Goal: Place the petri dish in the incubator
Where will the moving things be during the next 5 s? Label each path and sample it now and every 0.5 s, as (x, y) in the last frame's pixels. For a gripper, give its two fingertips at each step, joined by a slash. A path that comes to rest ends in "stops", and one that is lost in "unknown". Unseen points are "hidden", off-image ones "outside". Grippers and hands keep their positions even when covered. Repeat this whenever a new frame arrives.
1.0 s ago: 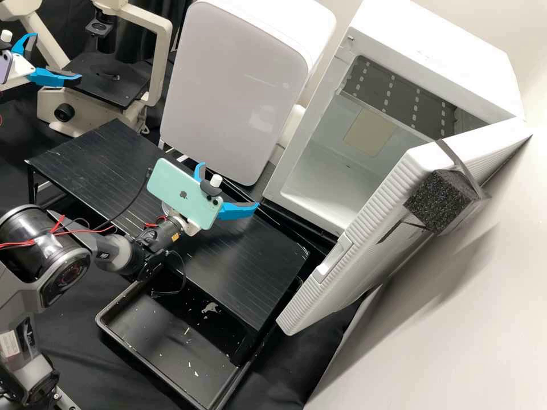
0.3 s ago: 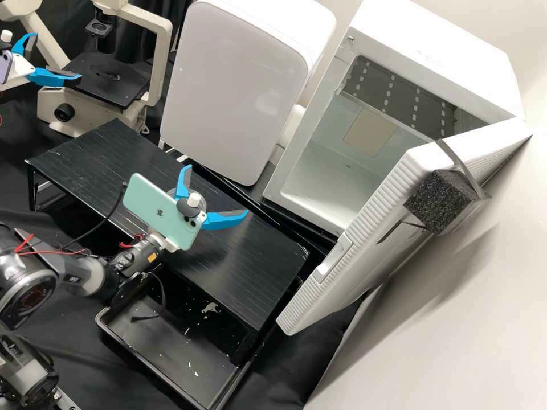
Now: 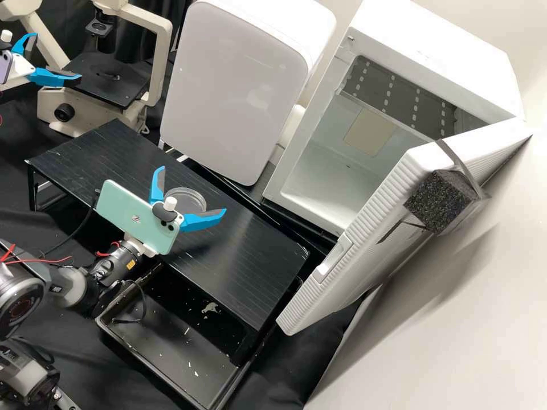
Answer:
clear petri dish: (184, 206) (184, 206) (184, 206) (184, 206) (186, 208) (196, 211) (250, 225) (305, 221) (327, 212) (338, 205) (338, 203)
right gripper: (164, 167)/(226, 209) (153, 181)/(213, 220) (156, 182)/(215, 219) (165, 184)/(215, 217) (170, 187)/(212, 214) (181, 190)/(221, 219) (238, 202)/(273, 237) (294, 197)/(326, 234) (319, 189)/(348, 224) (333, 184)/(358, 220) (328, 180)/(360, 214)

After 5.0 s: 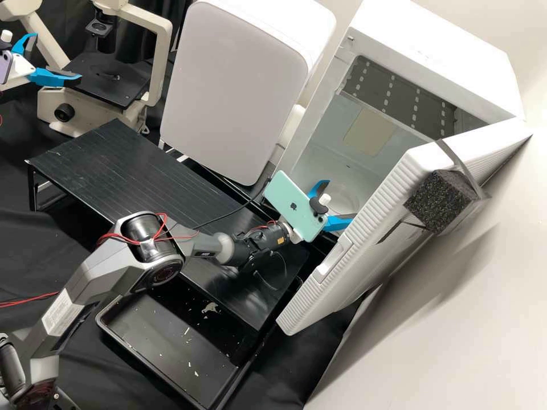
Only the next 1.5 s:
right gripper: (328, 180)/(360, 214) (327, 179)/(360, 216) (311, 184)/(350, 227) (295, 189)/(341, 237)

